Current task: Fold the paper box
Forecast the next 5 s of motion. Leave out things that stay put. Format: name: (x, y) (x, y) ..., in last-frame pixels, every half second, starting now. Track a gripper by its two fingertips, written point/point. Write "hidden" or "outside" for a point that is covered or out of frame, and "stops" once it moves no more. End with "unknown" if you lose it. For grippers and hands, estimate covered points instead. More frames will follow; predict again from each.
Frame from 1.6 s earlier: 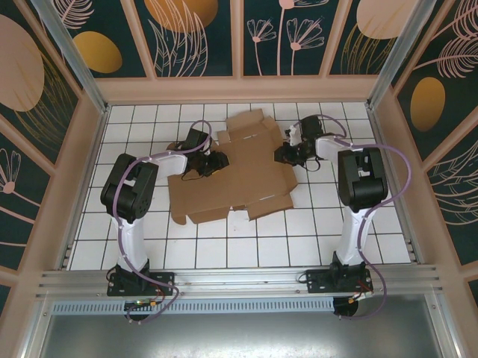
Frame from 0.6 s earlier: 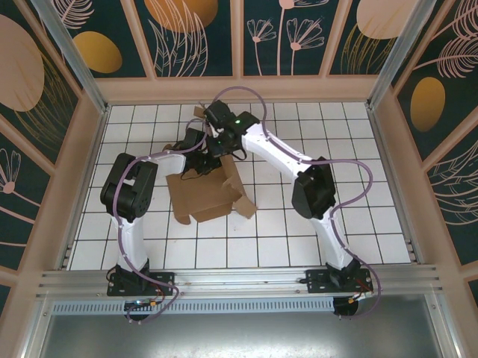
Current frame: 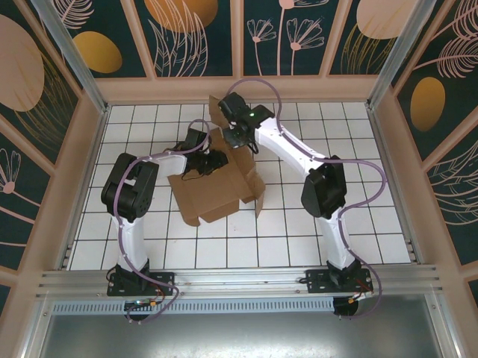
brown cardboard box: (217, 169) (217, 171) (217, 172) (217, 174) (217, 175) (218, 176) (219, 177) (222, 176) (224, 176) (226, 178) (228, 180)
robot's left gripper: (219, 167)/(226, 163) (219, 167)/(226, 163) (213, 168)/(219, 164) (206, 142)/(209, 138) (213, 130)/(214, 124) (216, 119)/(219, 113) (219, 120)/(220, 118) (219, 120)/(219, 120) (221, 120)/(222, 119) (223, 124)/(225, 119) (223, 135)/(227, 130)
robot's right gripper: (237, 140)/(240, 138) (257, 139)/(258, 138) (254, 142)/(254, 142) (249, 140)/(249, 139) (249, 140)/(249, 139) (248, 140)/(249, 139) (245, 142)/(246, 139) (222, 146)/(241, 130) (245, 145)/(262, 141) (249, 150)/(259, 148) (251, 150)/(260, 148)

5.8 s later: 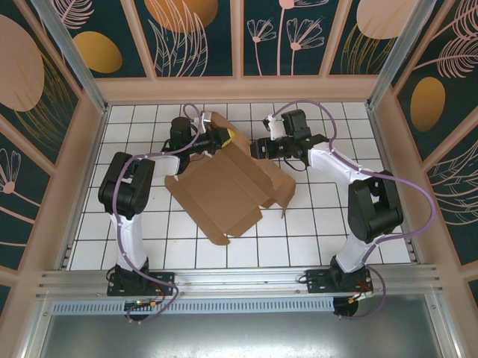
brown cardboard box: (227, 178) (231, 173) (235, 169) stops
robot's left gripper: (234, 135)/(234, 135) (220, 130)/(220, 130) (219, 130)/(219, 129) (215, 132)/(215, 132) stops
robot's right gripper: (251, 150)/(261, 149) (259, 138)/(274, 137) (278, 125)/(290, 131) (276, 126)/(287, 133) (269, 133)/(281, 140) (263, 130)/(268, 135) (266, 129)/(275, 137) (273, 149)/(273, 149) (275, 155)/(280, 156) (274, 156)/(283, 158) (260, 154)/(266, 156)

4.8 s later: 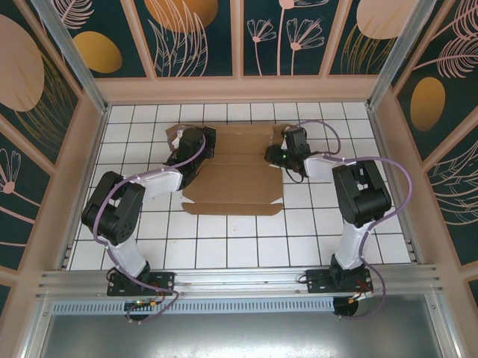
robot's right gripper: (268, 154)/(275, 156) (257, 159)/(264, 161) (269, 142)/(275, 143) (290, 142)/(306, 142) (288, 139)/(291, 139) (275, 138)/(278, 139) (304, 118)/(317, 118) (296, 143)/(304, 138) (280, 157)/(287, 150) (275, 160)/(280, 153) (278, 159)/(281, 155)

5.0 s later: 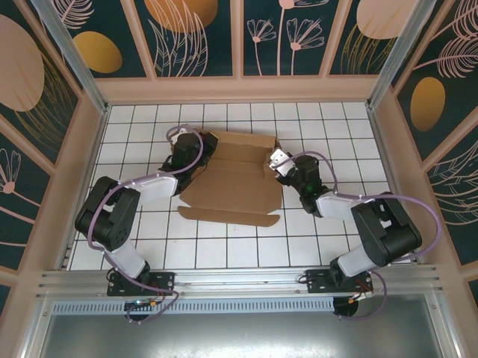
brown cardboard box: (229, 177) (229, 177) (229, 175) (230, 173) (231, 172) (233, 170) (235, 169) (237, 168) stops
robot's right gripper: (279, 160)/(283, 156) (280, 158)/(288, 151) (268, 155)/(276, 146) (267, 150)/(276, 143) (272, 143)/(273, 142) (271, 135)/(272, 134) (268, 140)/(282, 137) (282, 142)/(301, 140) (267, 146)/(282, 143) (272, 141)/(277, 140) (270, 145)/(286, 143)

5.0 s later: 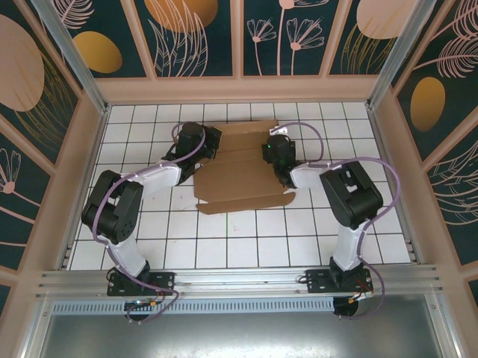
brown cardboard box: (240, 166) (241, 166) (248, 167) (249, 168) (251, 168) (252, 168) (252, 169) (259, 168) (264, 168) stops
robot's left gripper: (220, 134)/(220, 133) (222, 133)/(222, 133) (230, 133)/(230, 133) (232, 134)/(232, 133) (235, 133)/(235, 133) (236, 134)/(236, 133) (235, 140)/(237, 133) (216, 147)/(226, 140) (220, 125)/(235, 121) (213, 137)/(227, 132) (222, 137)/(231, 131)
robot's right gripper: (270, 145)/(286, 143) (281, 127)/(295, 130) (257, 131)/(262, 141) (258, 128)/(260, 136) (264, 130)/(264, 134) (272, 130)/(273, 135) (277, 133)/(277, 134) (289, 132)/(289, 132) stops

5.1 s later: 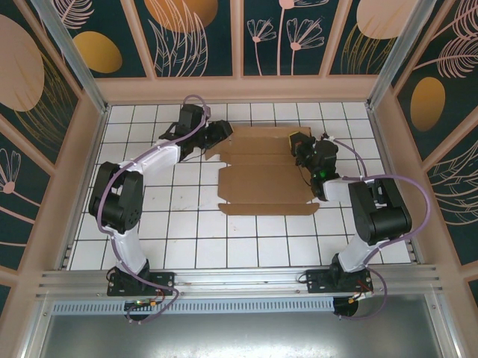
robot's left gripper: (222, 137)/(231, 130) (214, 137)/(227, 133) (211, 137)/(225, 134) (219, 138)/(232, 134) (228, 135)/(237, 130) (231, 138)/(234, 135) (229, 138)/(234, 134) (210, 147)/(218, 144) (214, 160)/(224, 158) (215, 157)/(225, 154) (220, 158)/(229, 155)

